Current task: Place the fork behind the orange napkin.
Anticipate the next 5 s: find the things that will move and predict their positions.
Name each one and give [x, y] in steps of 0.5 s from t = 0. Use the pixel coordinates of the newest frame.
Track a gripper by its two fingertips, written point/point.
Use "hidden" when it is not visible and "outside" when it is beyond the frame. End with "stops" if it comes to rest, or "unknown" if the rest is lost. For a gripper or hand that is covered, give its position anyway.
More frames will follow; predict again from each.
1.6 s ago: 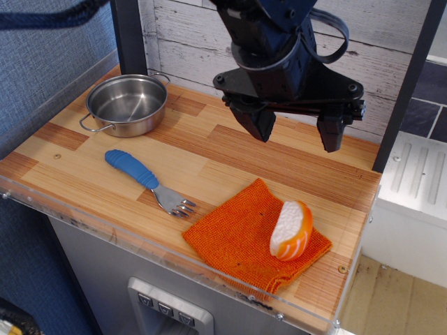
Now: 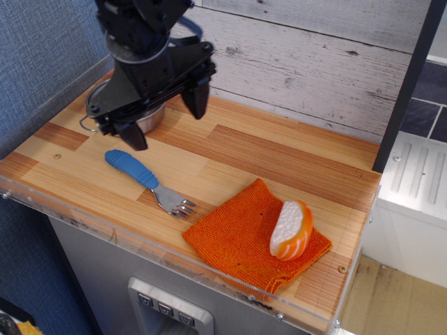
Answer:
fork with blue handle: [149, 183] [149, 183] [149, 183] [149, 183] [146, 185] [140, 187] [166, 158] [220, 119] [268, 123] [270, 136] [271, 149]
black robot gripper: [141, 149]/[199, 117] [114, 164]/[164, 133] [110, 178]/[155, 149] [112, 192]/[153, 165] [111, 191]/[144, 170] [114, 184]/[135, 170] [135, 156]/[156, 140] [186, 118]/[203, 103] [242, 126]/[254, 110] [242, 141]/[260, 121] [242, 156]/[266, 131]

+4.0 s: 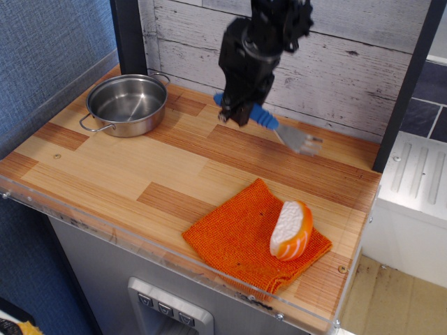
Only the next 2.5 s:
fork with blue handle: [268, 123] [270, 136] [271, 149] [272, 154] stops
black robot gripper: [242, 126]/[254, 110] [242, 141]/[260, 121] [242, 156]/[266, 131] [243, 154]/[272, 127] [248, 117]/[281, 86] [244, 94]/[284, 59]

